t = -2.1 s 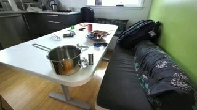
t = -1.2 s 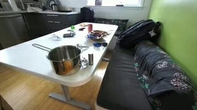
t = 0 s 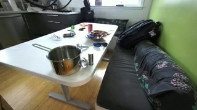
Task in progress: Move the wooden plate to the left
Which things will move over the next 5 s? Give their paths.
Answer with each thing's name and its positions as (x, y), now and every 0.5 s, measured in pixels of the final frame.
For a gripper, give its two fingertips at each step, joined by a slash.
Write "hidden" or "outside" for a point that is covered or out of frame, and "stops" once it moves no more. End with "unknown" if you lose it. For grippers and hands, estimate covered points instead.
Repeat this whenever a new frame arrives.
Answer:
gripper: (91, 17)/(91, 13) (101, 31)/(100, 27) (104, 34)/(102, 30) (102, 36)/(99, 31) (107, 43)/(104, 38) (104, 40)/(101, 34) (101, 40)/(98, 33) (101, 40)/(98, 33) (100, 42)/(98, 35) (98, 41)/(98, 38) (100, 40)/(99, 37)

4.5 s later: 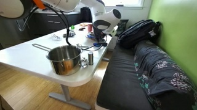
wooden plate: (97, 35) (97, 35) (98, 35) (99, 33) (99, 27) (90, 22) (73, 23) (64, 26) (57, 28) (49, 30) (42, 34)
gripper: (98, 41)/(98, 38) (100, 40)/(99, 37) (100, 38)/(100, 37) (102, 36)/(102, 35) (104, 31)/(104, 30) (101, 23)/(100, 22) (86, 22)/(85, 21) (78, 26)/(78, 25) (76, 26)/(76, 26) (68, 28)/(68, 27) (65, 30)/(64, 29)

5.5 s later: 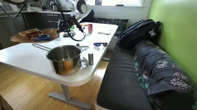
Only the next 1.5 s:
wooden plate: (35, 36) (32, 39) (30, 42) (30, 44)
gripper: (58, 34)/(57, 33) (54, 38)/(53, 37) (54, 40)/(53, 39) (53, 41)/(51, 39)

